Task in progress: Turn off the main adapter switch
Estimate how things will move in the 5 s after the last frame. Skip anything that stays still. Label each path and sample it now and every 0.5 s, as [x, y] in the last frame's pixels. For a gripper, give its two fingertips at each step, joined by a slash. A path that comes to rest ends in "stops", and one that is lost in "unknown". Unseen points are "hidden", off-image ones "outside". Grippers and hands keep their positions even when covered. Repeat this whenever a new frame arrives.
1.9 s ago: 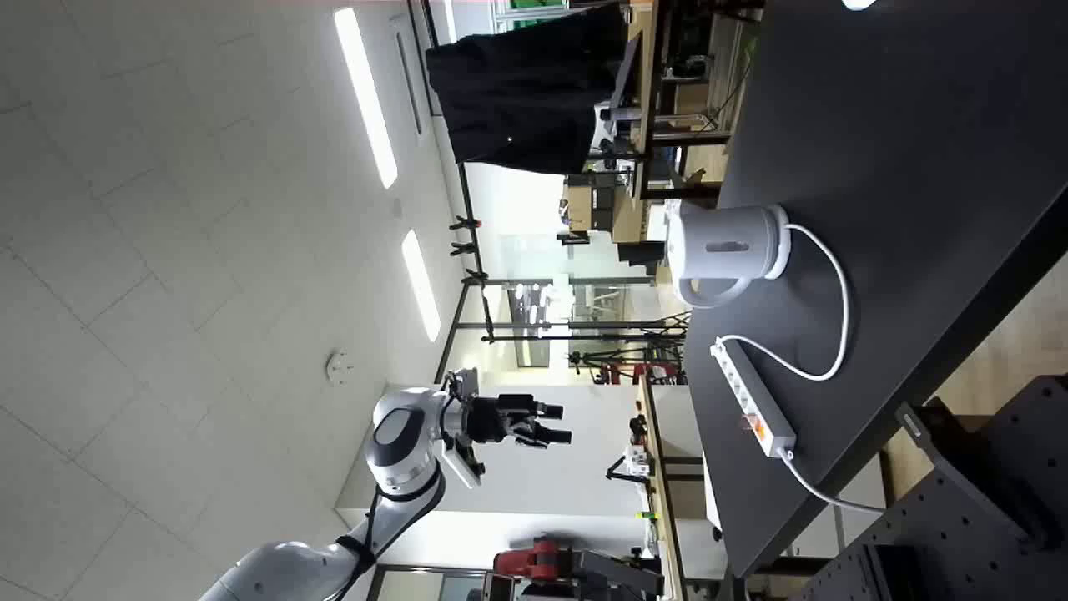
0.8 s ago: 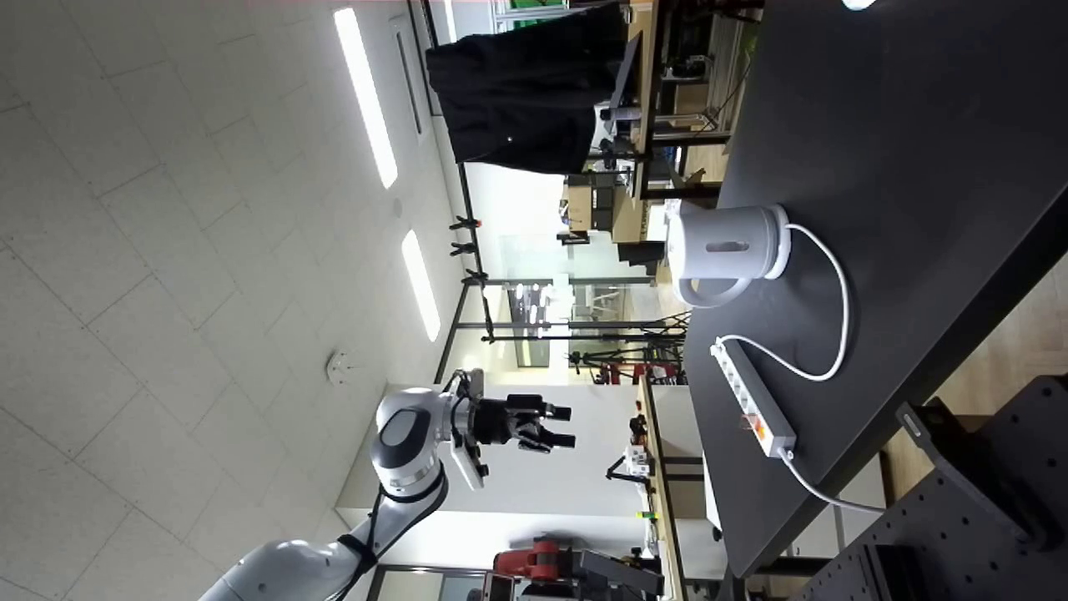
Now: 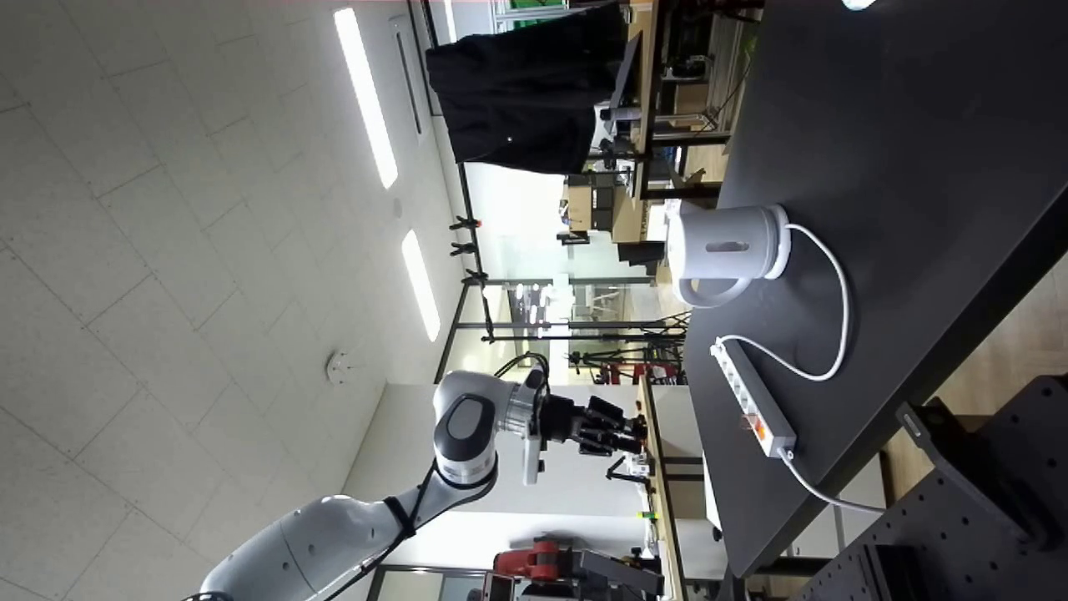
gripper: [645, 432]/[640, 448] [656, 445]/[656, 446] [656, 444]/[656, 444] [680, 431]/[680, 431] [713, 429]/[713, 429] [736, 433]/[736, 433] [758, 431]/[757, 431] [757, 419]/[757, 420] [751, 407]/[751, 407] [745, 413]/[744, 414] [740, 416]/[739, 416]

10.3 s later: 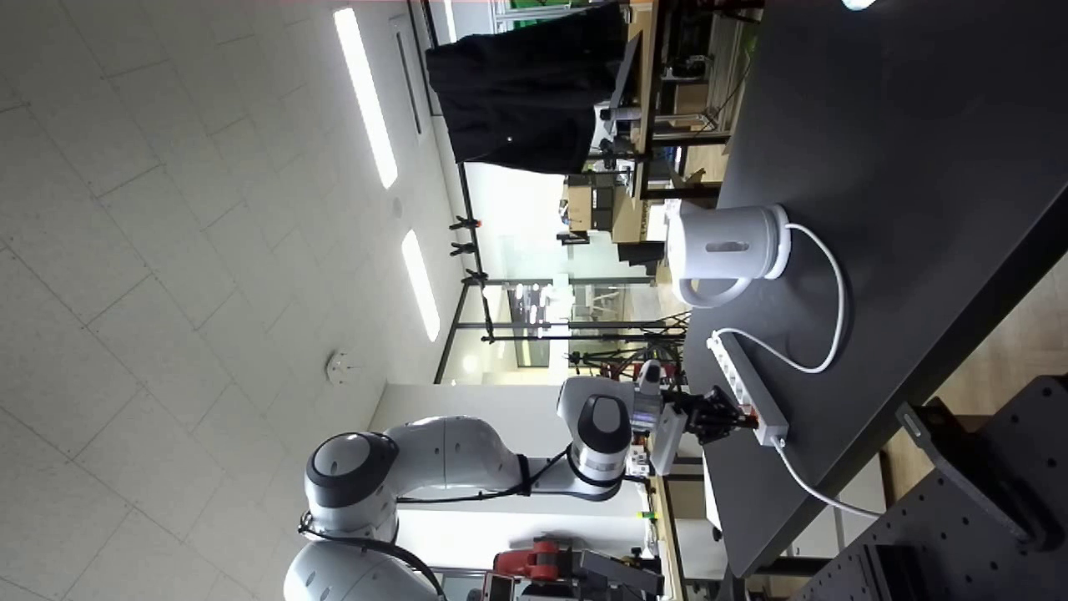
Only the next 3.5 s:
gripper: [756, 422]/[756, 422] [757, 422]/[757, 422] [756, 423]/[756, 424] [756, 424]/[756, 424] [746, 425]/[746, 425] [735, 419]/[735, 423] [733, 410]/[730, 434] [712, 401]/[709, 439]

